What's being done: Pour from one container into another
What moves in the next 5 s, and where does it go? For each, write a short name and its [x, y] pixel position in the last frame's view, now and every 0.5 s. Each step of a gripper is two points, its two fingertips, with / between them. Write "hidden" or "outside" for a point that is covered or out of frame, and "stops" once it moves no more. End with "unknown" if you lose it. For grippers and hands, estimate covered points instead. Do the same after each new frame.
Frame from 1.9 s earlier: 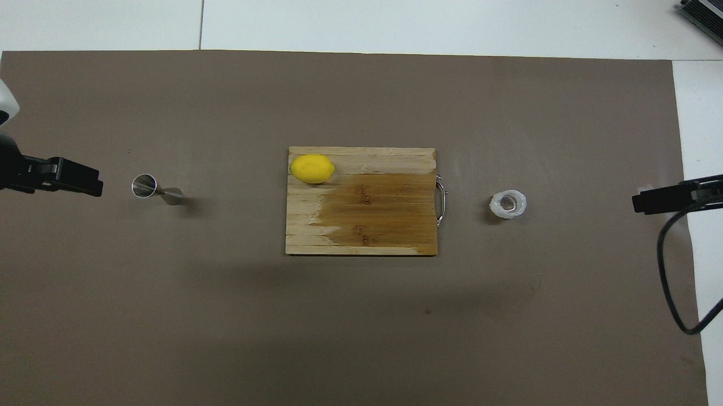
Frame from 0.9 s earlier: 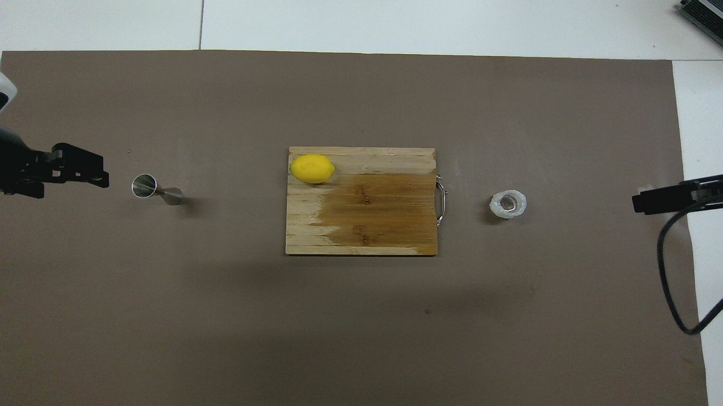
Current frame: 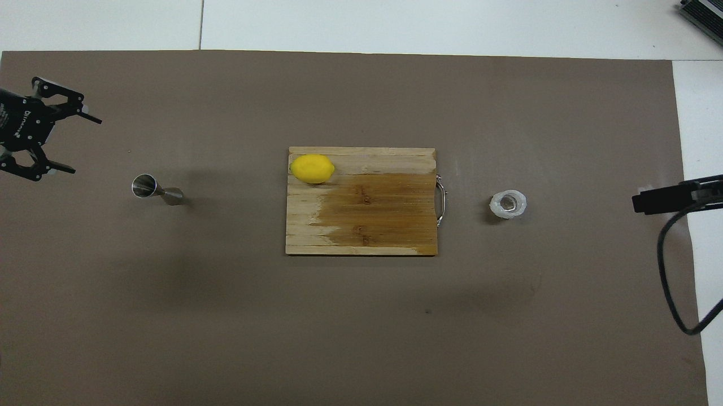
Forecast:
metal jigger: [157, 191] [157, 191] [157, 191] [157, 191] [157, 191] [158, 191] [168, 188] [238, 180] [302, 182] [351, 188] [373, 199]
robot's left gripper: [92, 120]/[68, 166] [91, 120]/[89, 164] [124, 155]/[131, 192] [138, 178]/[147, 215] [145, 181]/[159, 217] [155, 183]/[163, 200] [166, 180]/[170, 189] [240, 174]/[243, 184] [304, 174]/[307, 183] [353, 180]/[357, 189] [373, 197]/[378, 206]

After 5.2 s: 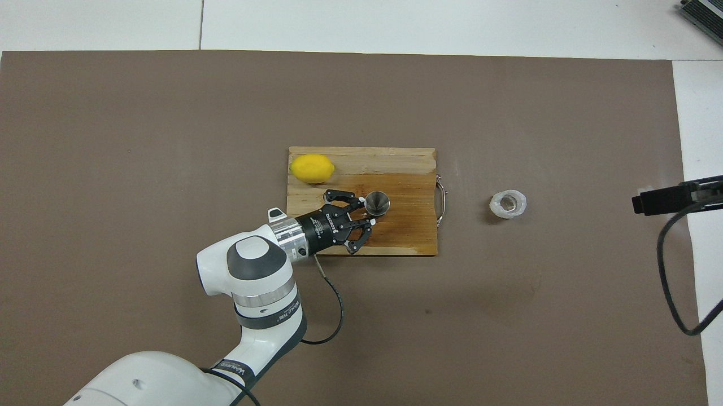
small clear glass: [507, 204] [507, 204] [507, 204] [507, 204] [507, 204] [507, 204] [507, 204] [507, 204] [496, 200] [456, 187] [409, 188]
robot's left gripper: [373, 198]/[379, 210] [348, 179]/[364, 217] [329, 169]/[332, 211] [291, 173]/[271, 207] [227, 176]/[185, 183] [171, 170]/[118, 169] [122, 155]/[57, 153] [115, 172]/[51, 169] stops
robot's right gripper: [704, 195]/[639, 205] outside/[662, 211] [690, 202]/[637, 228] [656, 178]/[632, 230] [603, 167]/[598, 218] [539, 171]/[543, 213] [506, 190]/[513, 229] [498, 194]/[504, 224] [490, 194]/[493, 213] [441, 181]/[442, 203] [401, 183]/[399, 206]

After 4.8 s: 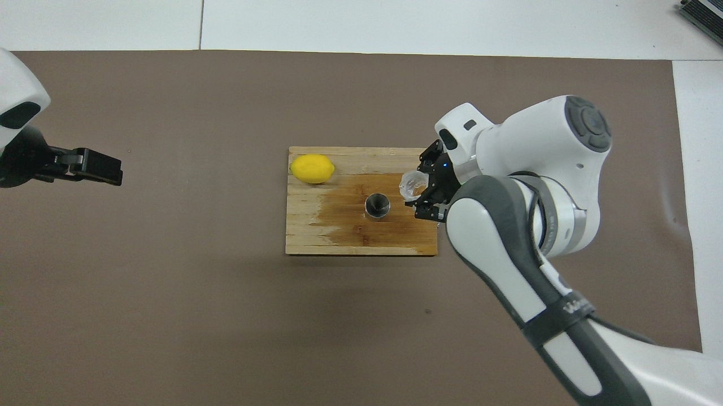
small clear glass: [415, 185] [398, 196] [390, 202] hidden hidden hidden [411, 184] [471, 172] [507, 194] [512, 204] [512, 205]
robot's right gripper: [412, 180]/[410, 203] [401, 186]/[400, 209] [398, 187]/[401, 210] [395, 186]/[400, 209] [396, 185]/[401, 208] [395, 183]/[399, 206] [406, 175]/[409, 199] [458, 163]/[460, 186] [497, 184]/[497, 205] [501, 195]/[501, 218] [506, 175]/[504, 216]

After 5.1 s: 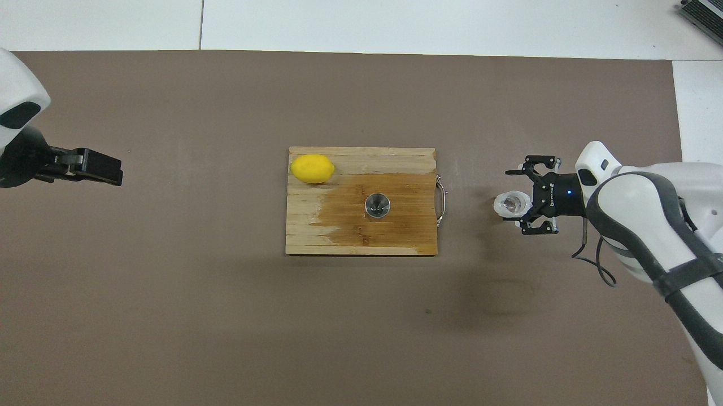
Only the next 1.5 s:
robot's right gripper: [508, 175]/[505, 216] [521, 186]/[509, 225] [553, 205]/[522, 228] [605, 216]/[557, 219]

